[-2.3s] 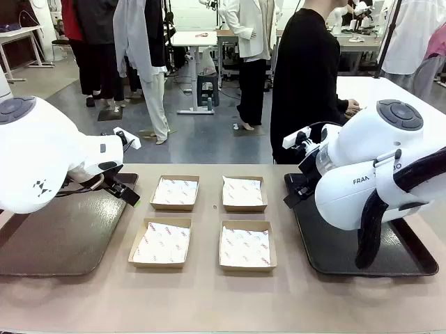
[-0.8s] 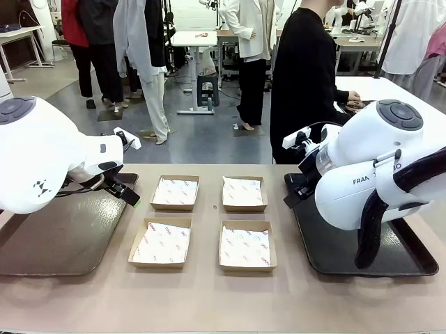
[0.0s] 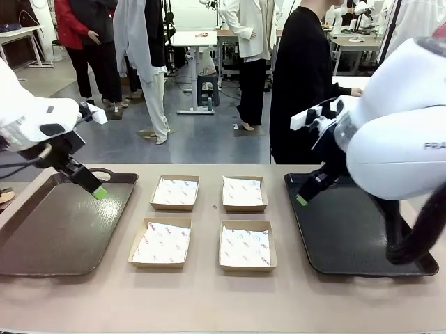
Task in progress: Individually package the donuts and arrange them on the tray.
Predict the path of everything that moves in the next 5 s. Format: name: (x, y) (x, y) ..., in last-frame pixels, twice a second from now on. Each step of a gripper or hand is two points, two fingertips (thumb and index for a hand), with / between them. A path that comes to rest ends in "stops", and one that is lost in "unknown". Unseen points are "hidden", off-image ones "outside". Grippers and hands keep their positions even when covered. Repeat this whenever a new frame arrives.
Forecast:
small black serving tray: hidden hidden hidden (318, 121) (268, 118) (232, 119) (212, 126) (203, 134) (197, 141) (197, 145) (199, 145)
purple sprinkled donut: hidden hidden hidden (295, 110) (249, 106) (221, 106) (206, 111) (195, 117) (183, 124) (181, 128) (182, 129)
chocolate sprinkled donut: hidden hidden hidden (319, 109) (277, 107) (249, 111) (235, 117) (227, 123) (219, 128) stops
yellow sprinkled donut: hidden hidden hidden (312, 120) (256, 115) (216, 115) (194, 120) (184, 129) (177, 139) (178, 144) (180, 144)
red glazed donut: hidden hidden hidden (336, 117) (283, 116) (244, 119) (223, 127) (218, 134) (215, 142) (217, 145) (218, 146)
hand on the left: outside outside outside (288, 117)/(283, 123) (232, 111)/(226, 115) (197, 108)/(191, 111) (177, 112)/(172, 114) (162, 120)/(157, 122) (149, 129)/(144, 134) (147, 135)/(142, 140) (148, 136)/(143, 141)
hand on the right: (360, 95)/(364, 96) (361, 101)/(366, 102) (361, 107)/(368, 108) (344, 112)/(351, 112) (301, 114)/(307, 116) (269, 121)/(274, 124) (254, 130)/(259, 133) (251, 136)/(257, 140) (247, 141)/(254, 144) stops
robot's left gripper: (100, 196)/(79, 180) (104, 183)/(83, 175) (77, 152)/(74, 174) (45, 178)/(47, 205) (18, 174)/(25, 202) (18, 172)/(25, 200) stops
robot's right gripper: (325, 182)/(300, 200) (319, 171)/(300, 176) (376, 162)/(392, 146) (381, 182)/(407, 154) (374, 189)/(385, 158) (371, 203)/(376, 174) (375, 207)/(379, 178) stops

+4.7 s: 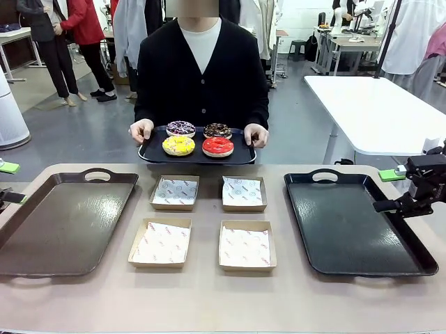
small black serving tray: (198, 146) (199, 145) (208, 138) (213, 136) (217, 133) (221, 131) stops
purple sprinkled donut: (180, 130) (183, 128) (192, 123) (197, 121) (201, 119) (204, 117) stops
chocolate sprinkled donut: (217, 132) (219, 130) (227, 125) (231, 124) (235, 122) (238, 120) stops
yellow sprinkled donut: (178, 145) (180, 143) (190, 138) (195, 135) (199, 133) (203, 130) stops
red glazed donut: (217, 147) (219, 145) (227, 139) (231, 137) (235, 135) (239, 133) stops
hand on the left: (146, 137)/(141, 143) (149, 135)/(144, 140) (160, 129)/(154, 134) (165, 127)/(159, 132) (170, 125)/(164, 130) (174, 124)/(169, 128) (175, 122)/(170, 126) (175, 122)/(170, 126) (175, 123)/(170, 127) (177, 124)/(171, 128) (178, 125)/(173, 129)
hand on the right: (249, 143)/(254, 145) (249, 142)/(256, 143) (258, 136)/(263, 138) (261, 134)/(267, 136) (263, 132)/(270, 133) (266, 130)/(273, 131) (267, 130)/(274, 131) stops
robot's left gripper: (15, 172)/(22, 199) (15, 172)/(22, 199) (16, 171)/(22, 199) (77, 133)/(67, 156) (135, 155)/(109, 159) (157, 182)/(129, 179) (168, 188)/(141, 185) (169, 188)/(142, 185) (169, 188)/(142, 185) (167, 186)/(140, 184) (172, 186)/(144, 187)

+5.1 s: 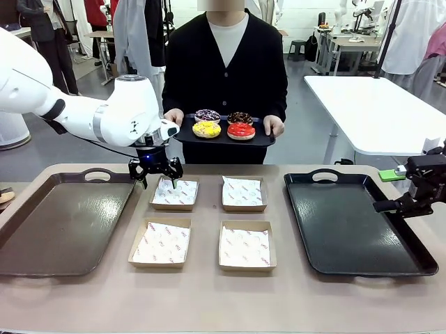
purple sprinkled donut: (207, 118) (208, 118) (207, 118) (207, 118) (206, 117) (206, 117) (207, 117) (204, 115) (196, 116) (189, 133) (185, 140)
paper-lined cardboard box: (175, 193) (175, 193) (176, 193) (178, 189) (179, 170) (173, 152) stops
hand on the left: (178, 125)/(173, 129) (179, 126)/(174, 129) (179, 126)/(173, 129) (178, 125)/(173, 129) (179, 126)/(172, 129) (182, 121)/(174, 127) (194, 115)/(195, 119) (196, 120)/(215, 115) (186, 119)/(209, 117) (175, 132)/(206, 133) (173, 132)/(190, 133)
robot's left gripper: (170, 188)/(148, 188) (161, 191)/(156, 191) (160, 191)/(156, 191) (160, 189)/(159, 189) (158, 162)/(158, 162) (152, 144)/(151, 144) stops

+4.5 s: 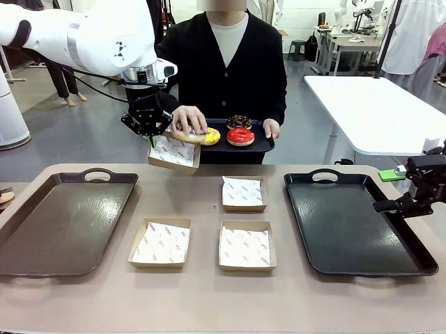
small black serving tray: (224, 136) (223, 136) (222, 136) (219, 136) (213, 136) (213, 135) (215, 132) (216, 130) stops
purple sprinkled donut: (189, 133) (185, 140) (181, 148) (178, 152) (177, 152) (155, 155) (121, 160) (104, 166) (99, 173) stops
chocolate sprinkled donut: (239, 124) (238, 124) (236, 124) (234, 125) (228, 126) (228, 125) (230, 123) (231, 121) stops
yellow sprinkled donut: (206, 136) (205, 136) (204, 136) (201, 136) (196, 136) (195, 134) (198, 131) (199, 129) stops
red glazed donut: (240, 137) (240, 137) (239, 137) (236, 136) (231, 136) (230, 135) (232, 132) (233, 130) stops
paper-lined cardboard box: (174, 153) (174, 154) (174, 154) (174, 154) (173, 154) (150, 157) (113, 161) (95, 166) (91, 173) stops
hand on the left: (175, 132)/(206, 133) (173, 132)/(190, 133) (171, 131)/(174, 134) (168, 131)/(163, 134) (166, 131)/(160, 134) (166, 130)/(161, 133) (169, 127)/(164, 132) (171, 125)/(165, 130) stops
hand on the right: (268, 136)/(274, 138) (267, 136)/(273, 138) (266, 136)/(272, 137) (264, 136)/(270, 137) (259, 136)/(265, 138) (258, 135)/(265, 137) (260, 133)/(267, 135) (261, 131)/(267, 133) stops
robot's left gripper: (152, 145)/(152, 145) (152, 145)/(152, 145) (152, 145)/(152, 145) (152, 145)/(152, 145) (152, 145)/(152, 145) (132, 140)/(131, 140) (87, 149)/(87, 149) (70, 162)/(70, 162) (69, 167)/(69, 167) stops
robot's right gripper: (375, 207)/(379, 178) (375, 207)/(379, 178) (375, 207)/(379, 178) (375, 207)/(379, 178) (375, 207)/(379, 178) (348, 174)/(342, 147) (312, 149)/(289, 129) (284, 175)/(254, 167) (282, 175)/(252, 168) (282, 175)/(252, 168) (286, 169)/(256, 164)

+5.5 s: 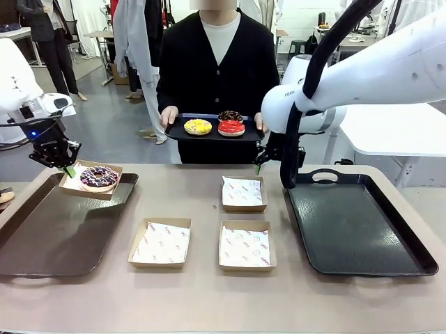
purple sprinkled donut: (99, 179) (102, 181) (102, 182) (102, 183) (104, 184) (107, 185) (110, 186) (111, 186) stops
paper-lined cardboard box: (91, 180) (94, 182) (95, 183) (95, 183) (97, 184) (100, 185) (103, 186) (105, 187) (107, 187) (106, 190) (105, 191)
robot's left gripper: (69, 175)/(69, 175) (74, 177)/(73, 177) (74, 178)/(74, 178) (75, 179)/(75, 179) (75, 179)/(75, 179) (79, 179)/(79, 179) (82, 179)/(82, 179) (84, 181)/(84, 181) (87, 181)/(87, 181) (91, 181)/(83, 182) (96, 179)/(75, 180)
robot's right gripper: (286, 175)/(258, 172) (281, 186)/(253, 184) (281, 186)/(253, 184) (280, 188)/(253, 186) (279, 193)/(252, 191) (279, 191)/(252, 189) (279, 192)/(252, 190) (279, 192)/(252, 189) (276, 193)/(255, 191) (271, 193)/(259, 192) (265, 193)/(264, 193)

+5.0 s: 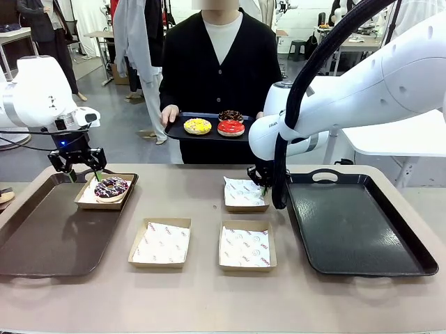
small black serving tray: (215, 127) (215, 127) (214, 127) (213, 127) (213, 127) (211, 130) (211, 132) (211, 135) (210, 137) stops
chocolate sprinkled donut: (231, 118) (231, 118) (230, 117) (228, 115) (228, 115) (228, 118) (230, 125) (233, 133) (236, 140) (238, 148) (241, 155)
yellow sprinkled donut: (198, 126) (198, 126) (197, 127) (195, 127) (196, 127) (195, 129) (194, 132) (194, 135) (193, 137) (192, 138) (191, 140)
red glazed donut: (231, 128) (231, 128) (230, 128) (229, 127) (229, 127) (228, 129) (227, 131) (227, 133) (227, 135) stops
paper-lined cardboard box: (246, 194) (245, 194) (245, 176) (247, 153) (245, 153) stops
hand on the left: (171, 121)/(166, 126) (172, 121)/(166, 126) (171, 122)/(165, 127) (167, 118)/(162, 127) (200, 97)/(197, 106) (221, 114)/(232, 115) (224, 129)/(241, 124) (223, 140)/(243, 130) (209, 141)/(224, 135) (184, 136)/(188, 139) (160, 131)/(153, 143)
robot's left gripper: (96, 179)/(75, 180) (99, 177)/(71, 178) (99, 153)/(74, 166) (28, 131)/(26, 163) (1, 143)/(7, 178) (15, 138)/(13, 170) stops
robot's right gripper: (265, 193)/(264, 193) (264, 193)/(264, 193) (265, 172)/(265, 172) (269, 150)/(269, 150) stops

